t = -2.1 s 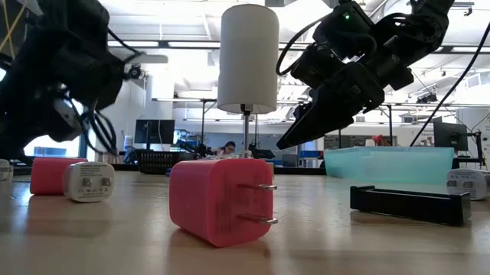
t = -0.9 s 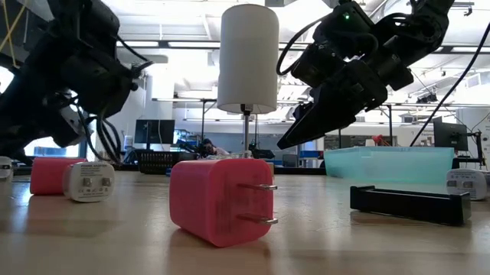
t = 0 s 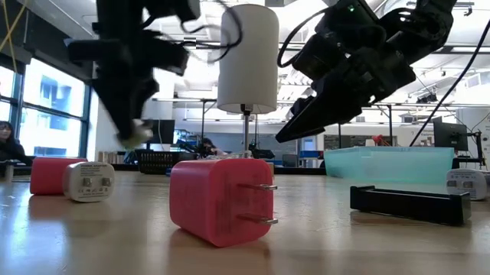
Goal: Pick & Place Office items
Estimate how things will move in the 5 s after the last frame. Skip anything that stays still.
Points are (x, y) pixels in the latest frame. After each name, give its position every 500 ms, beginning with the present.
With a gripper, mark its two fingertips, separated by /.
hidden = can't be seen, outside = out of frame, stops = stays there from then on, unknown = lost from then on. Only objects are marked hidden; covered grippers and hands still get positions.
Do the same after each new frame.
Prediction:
white USB wall charger: (135, 134) (226, 88) (274, 23) hidden hidden hidden hidden hidden hidden hidden hidden
robot's left gripper: (137, 138)/(132, 138) (233, 87)/(234, 88) (273, 30)/(278, 23) outside outside outside outside outside outside outside outside
robot's right gripper: (286, 131)/(276, 138) (282, 124)/(273, 133) (271, 80)/(259, 94) outside outside outside outside outside outside outside outside

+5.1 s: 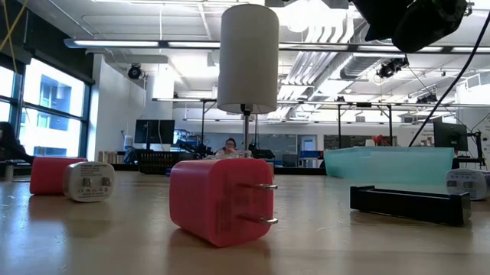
white USB wall charger: hidden hidden hidden hidden hidden hidden hidden hidden hidden (270, 29) (337, 83)
robot's left gripper: outside outside outside outside outside outside outside outside outside outside (221, 79)/(220, 64)
robot's right gripper: outside outside outside outside outside outside outside outside outside (256, 28)/(255, 38) (341, 84)/(348, 84)

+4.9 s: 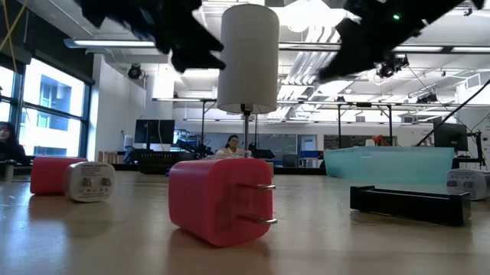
white USB wall charger: (323, 76) (380, 111) hidden hidden hidden hidden hidden hidden hidden hidden hidden
robot's left gripper: (224, 68)/(222, 51) (214, 89)/(210, 76) (210, 81)/(201, 62) (209, 79)/(199, 59) (208, 79)/(198, 59) stops
robot's right gripper: (325, 77)/(331, 78) (382, 115)/(390, 112) (388, 135)/(396, 133) (378, 159)/(385, 156) (372, 165)/(380, 161) (369, 166)/(378, 163) (364, 165)/(373, 161) (362, 165)/(375, 161) (353, 140)/(369, 135) (340, 85)/(348, 94) (415, 60)/(409, 90)

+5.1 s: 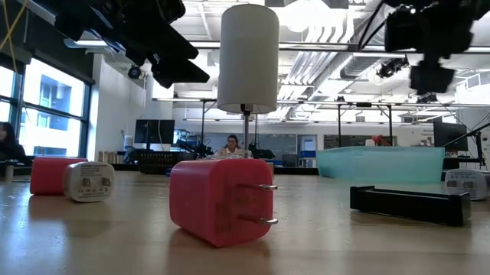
small blue rectangular case: hidden hidden hidden hidden hidden hidden (433, 138) (332, 72) (277, 55) (263, 63) (251, 51)
robot's left gripper: (207, 78)/(196, 55) (207, 89)/(196, 69) (214, 88)/(204, 67) (221, 76)/(212, 52) (220, 73)/(210, 46) (217, 70)/(206, 41) (222, 67)/(215, 43) (230, 51)/(224, 30) (231, 60)/(230, 38) (225, 68)/(233, 55) (227, 66)/(234, 49)
robot's right gripper: (425, 65)/(420, 94) (460, 95)/(456, 114) outside outside outside outside (463, 142)/(460, 136) (317, 75)/(314, 75) (285, 76)/(285, 75) (268, 81)/(268, 80) (254, 66)/(254, 66)

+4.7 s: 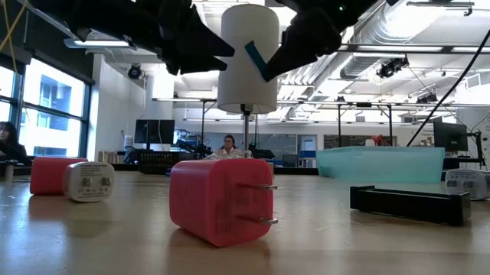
small blue rectangular case: (258, 61) (246, 43) (244, 45) (243, 50) (242, 55) (243, 54) (240, 54) (222, 66) (185, 95) (161, 121) (163, 138)
robot's left gripper: (227, 66)/(233, 52) (229, 58)/(236, 42) (235, 43)/(238, 28) (251, 44)/(254, 34) (250, 37)/(254, 28) (250, 38)/(253, 31) (250, 36)/(252, 30) (233, 38)/(235, 30) (184, 85)/(190, 81) (163, 115)/(172, 115) (169, 135)/(178, 135)
robot's right gripper: (263, 77)/(263, 76) (250, 60)/(249, 61) (248, 58)/(247, 60) (247, 66)/(246, 67) (248, 70)/(247, 70) (248, 69)/(246, 69) (248, 65)/(245, 68) (249, 68)/(247, 71) (255, 75)/(253, 79) (259, 77)/(257, 83) (261, 80)/(259, 86)

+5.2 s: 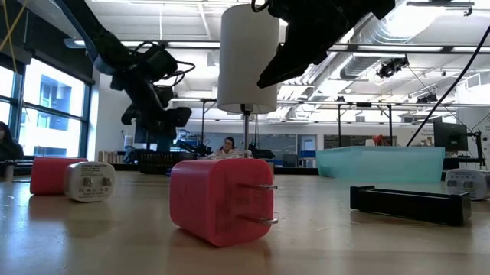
robot's left gripper: (164, 135)/(173, 135) (166, 140)/(175, 141) (167, 144)/(177, 145) (172, 143)/(182, 145) (183, 132)/(190, 136) (175, 91)/(179, 95) (162, 76)/(159, 76) (159, 77)/(152, 72) (140, 85)/(116, 70) (111, 84)/(79, 58) (84, 122)/(45, 101)
robot's right gripper: (261, 80)/(259, 86) (262, 80)/(259, 86) (263, 78)/(259, 85) (262, 77)/(258, 84) (263, 78)/(259, 85) (263, 79)/(259, 85) (261, 72)/(256, 80) (260, 71)/(256, 80) (261, 70)/(256, 79) (260, 65)/(256, 77) (270, 42)/(259, 60)

